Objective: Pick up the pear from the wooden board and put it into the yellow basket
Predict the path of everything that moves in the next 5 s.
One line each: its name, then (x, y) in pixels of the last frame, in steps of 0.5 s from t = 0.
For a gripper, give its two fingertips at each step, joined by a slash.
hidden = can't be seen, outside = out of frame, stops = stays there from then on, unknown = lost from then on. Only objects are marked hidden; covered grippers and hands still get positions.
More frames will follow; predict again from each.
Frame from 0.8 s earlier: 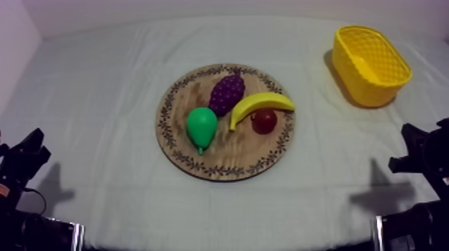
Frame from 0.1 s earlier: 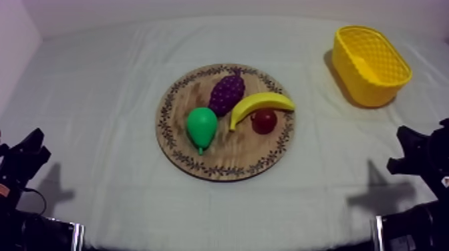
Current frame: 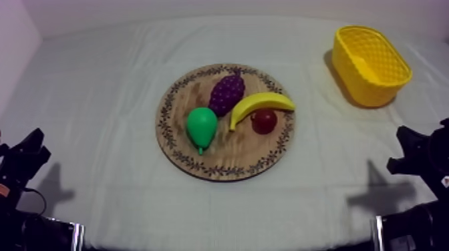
green pear: (201, 128) (201, 128) (201, 128) (201, 128) (201, 128) (201, 128) (201, 128) (201, 130) (218, 86) (270, 79) (322, 72)
robot's right gripper: (402, 129)/(402, 129) (402, 119)/(403, 119) (396, 60)/(396, 60) (322, 12)/(322, 12) (239, 53)/(251, 51) (200, 86)/(247, 77) (189, 112)/(233, 101) (191, 123)/(222, 113) (210, 78)/(242, 72) (307, 2)/(336, 8) (360, 27)/(388, 39)

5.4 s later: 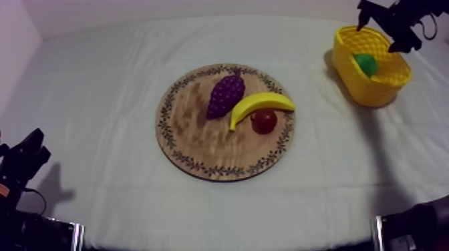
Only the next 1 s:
robot's right gripper: (355, 33)/(392, 46) (387, 56)/(397, 58) (403, 123)/(403, 123)

